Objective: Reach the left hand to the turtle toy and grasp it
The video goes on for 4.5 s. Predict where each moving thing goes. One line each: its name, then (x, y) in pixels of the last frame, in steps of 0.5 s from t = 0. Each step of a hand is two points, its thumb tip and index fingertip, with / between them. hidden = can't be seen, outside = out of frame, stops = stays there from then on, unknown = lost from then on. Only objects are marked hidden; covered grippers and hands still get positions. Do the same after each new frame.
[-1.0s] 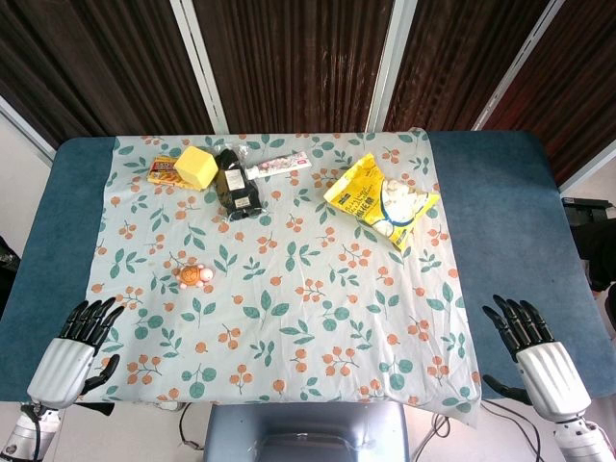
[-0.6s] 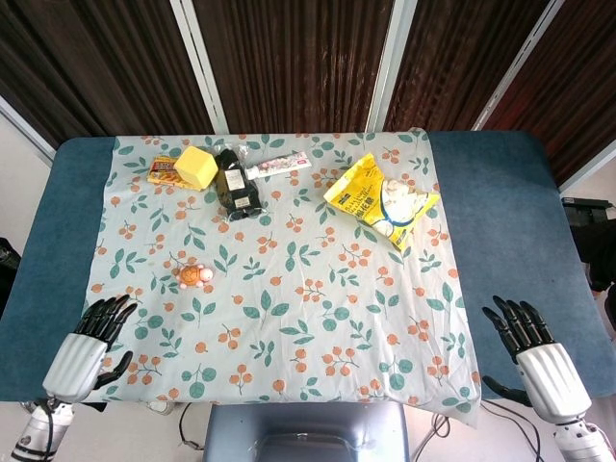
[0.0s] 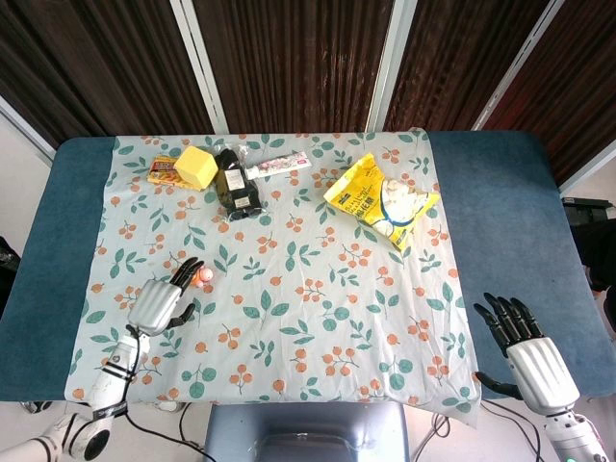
left robot hand: (192, 305)/(203, 262) (192, 288)/(202, 254) (189, 290)/(195, 265) (188, 285)/(192, 264) (189, 286)/(193, 266) (191, 291)/(198, 264) (191, 291)/(199, 261) (191, 291)/(195, 273) (193, 293)/(200, 266) (194, 295)/(207, 256)

